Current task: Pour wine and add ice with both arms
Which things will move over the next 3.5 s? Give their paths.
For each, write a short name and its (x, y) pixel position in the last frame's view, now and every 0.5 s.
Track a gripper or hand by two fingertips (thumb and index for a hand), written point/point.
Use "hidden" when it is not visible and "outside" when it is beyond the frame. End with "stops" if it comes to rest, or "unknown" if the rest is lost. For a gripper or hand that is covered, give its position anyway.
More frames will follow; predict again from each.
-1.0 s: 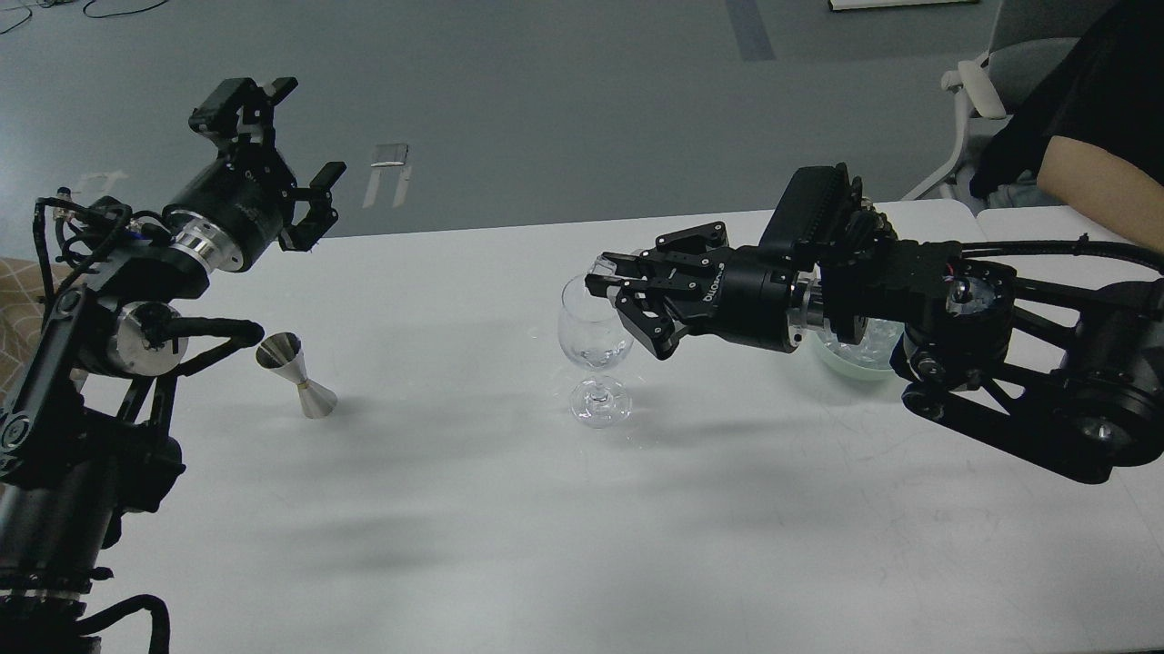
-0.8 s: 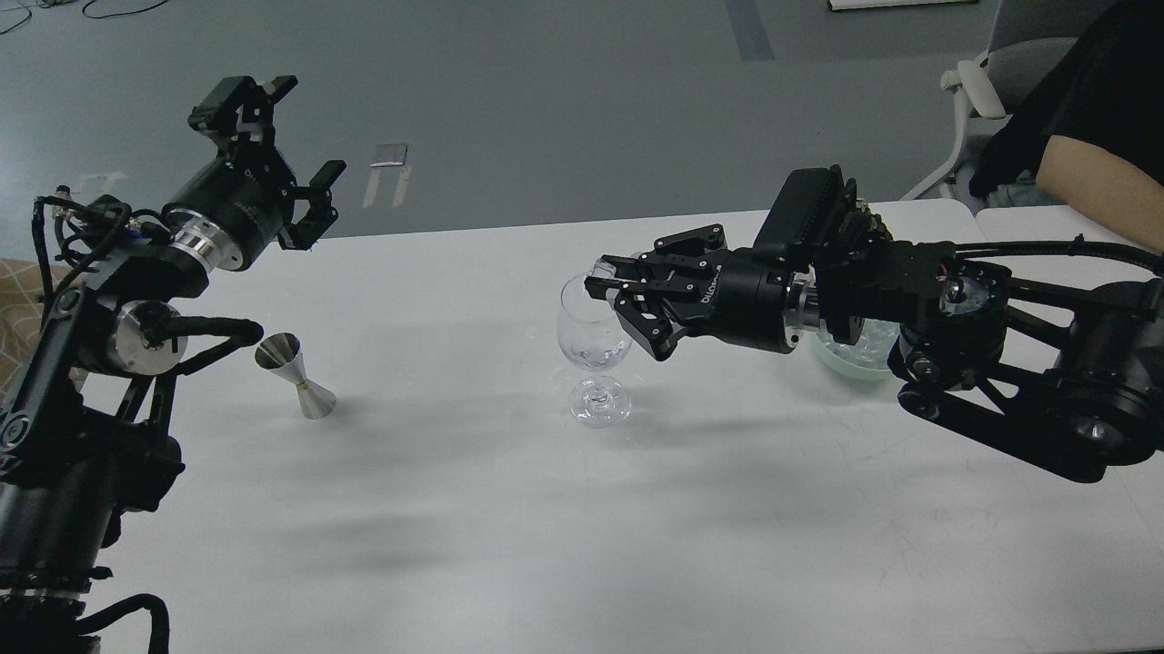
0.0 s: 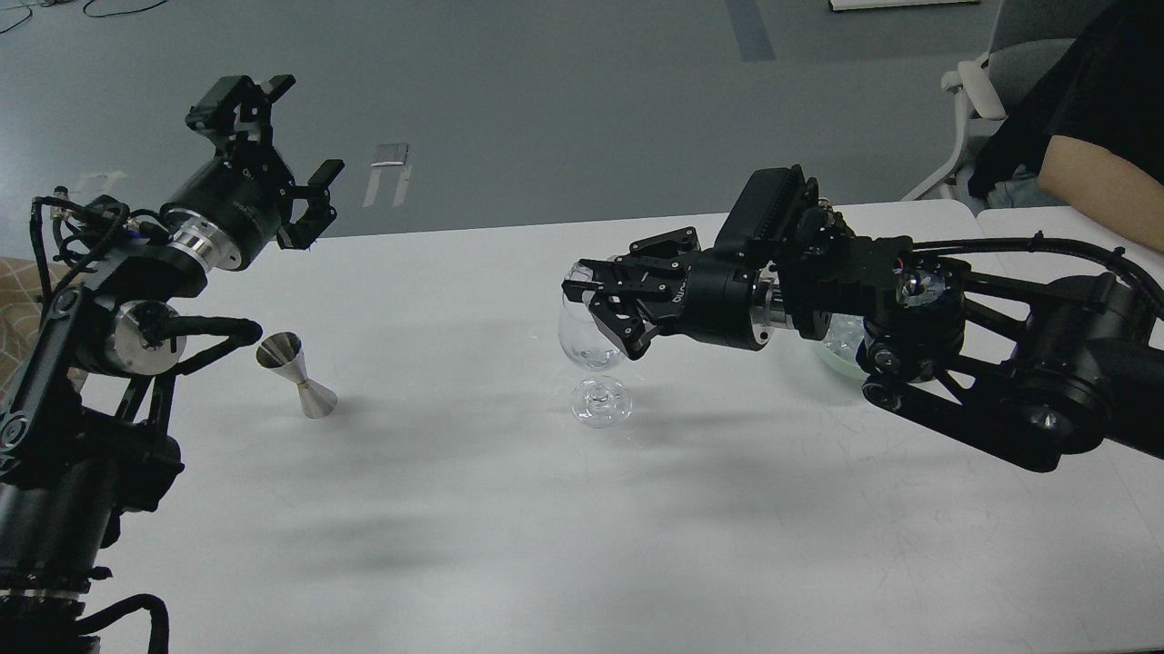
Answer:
clear ice cube: (580, 274) (578, 276) (596, 347) stops
left robot hand: (338, 163)/(291, 78) (338, 163)/(291, 78) (338, 163)/(291, 78) (338, 163)/(290, 77) (338, 162)/(289, 77) (335, 147)/(279, 62) (330, 84)/(250, 5) (355, 118)/(286, 40)
robot's left gripper: (287, 79)/(334, 156) (287, 80)/(334, 157) (287, 80)/(334, 157) (287, 78)/(334, 156) (286, 77)/(333, 155) (280, 64)/(332, 142) (247, 8)/(322, 82) (283, 37)/(349, 108)
robot's right gripper: (571, 295)/(579, 284) (565, 303)/(581, 281) (563, 309)/(585, 280) (554, 294)/(591, 247) outside outside outside outside

